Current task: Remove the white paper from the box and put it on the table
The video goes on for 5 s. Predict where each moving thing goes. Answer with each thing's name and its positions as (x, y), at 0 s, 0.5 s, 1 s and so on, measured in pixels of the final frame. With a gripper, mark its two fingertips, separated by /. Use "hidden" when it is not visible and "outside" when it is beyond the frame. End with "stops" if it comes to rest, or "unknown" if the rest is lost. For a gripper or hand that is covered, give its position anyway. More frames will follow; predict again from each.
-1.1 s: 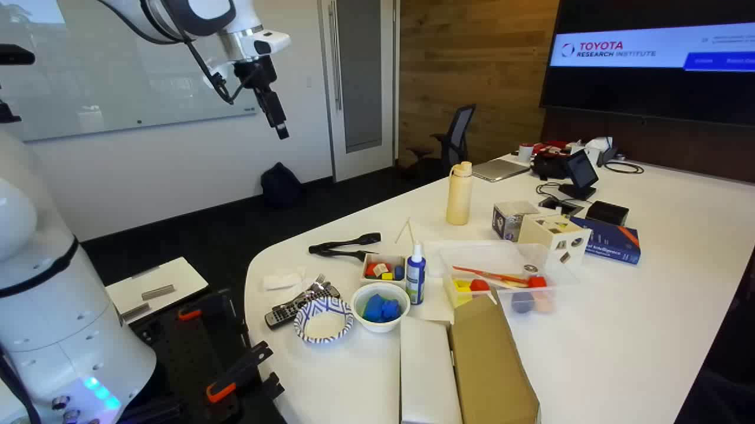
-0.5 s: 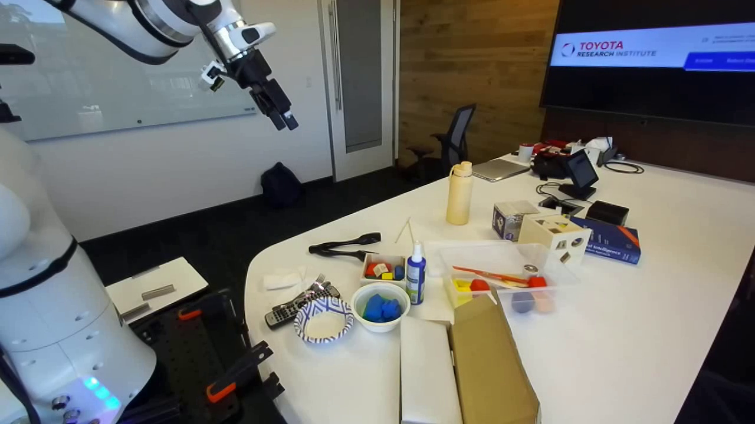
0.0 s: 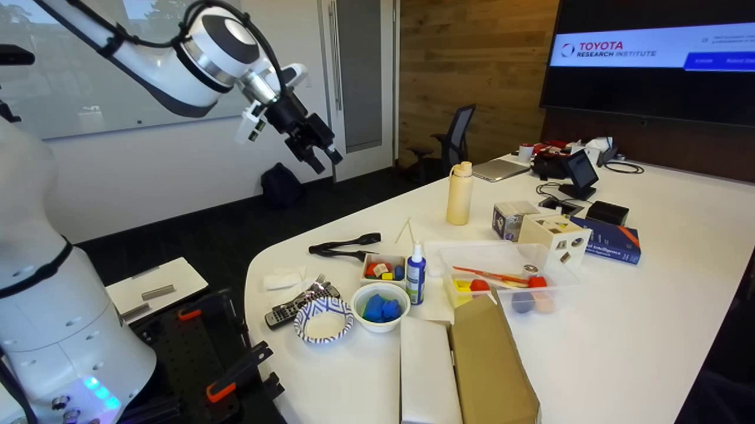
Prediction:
white foam paper sheet: (428, 372) (428, 372) (428, 372) (428, 372) (428, 372) (428, 372) (429, 372) (433, 374) (437, 368) (440, 355) (443, 343)
gripper: (340, 163)/(323, 172) (388, 231)/(361, 236) (411, 271)/(381, 272) (420, 293)/(387, 294) (415, 299)/(383, 300) (404, 329)/(373, 324) (421, 333)/(390, 328) (429, 338)/(402, 333) (424, 339)/(414, 338) (426, 331)/(422, 331) (443, 299)/(440, 300)

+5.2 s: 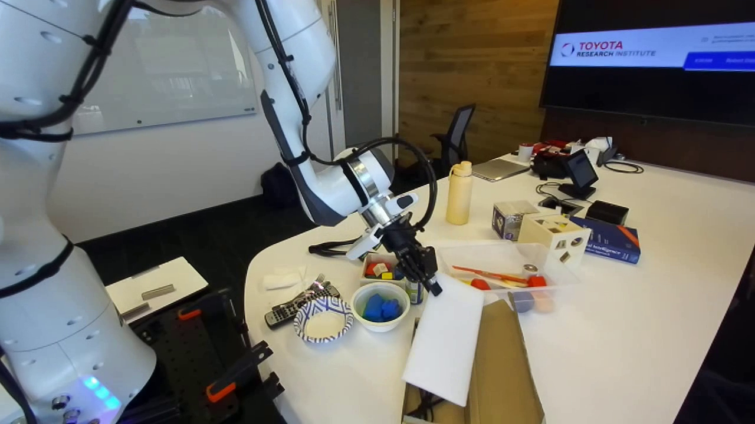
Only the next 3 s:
white foam paper sheet: (445, 338) (358, 367) (341, 377) (341, 381) (355, 387) stops
gripper: (436, 293)/(434, 294) (371, 322)/(369, 322) (339, 327)/(337, 327) (350, 337)/(348, 337) (362, 345)/(355, 344) (371, 337)/(352, 329) (396, 323)/(372, 309)

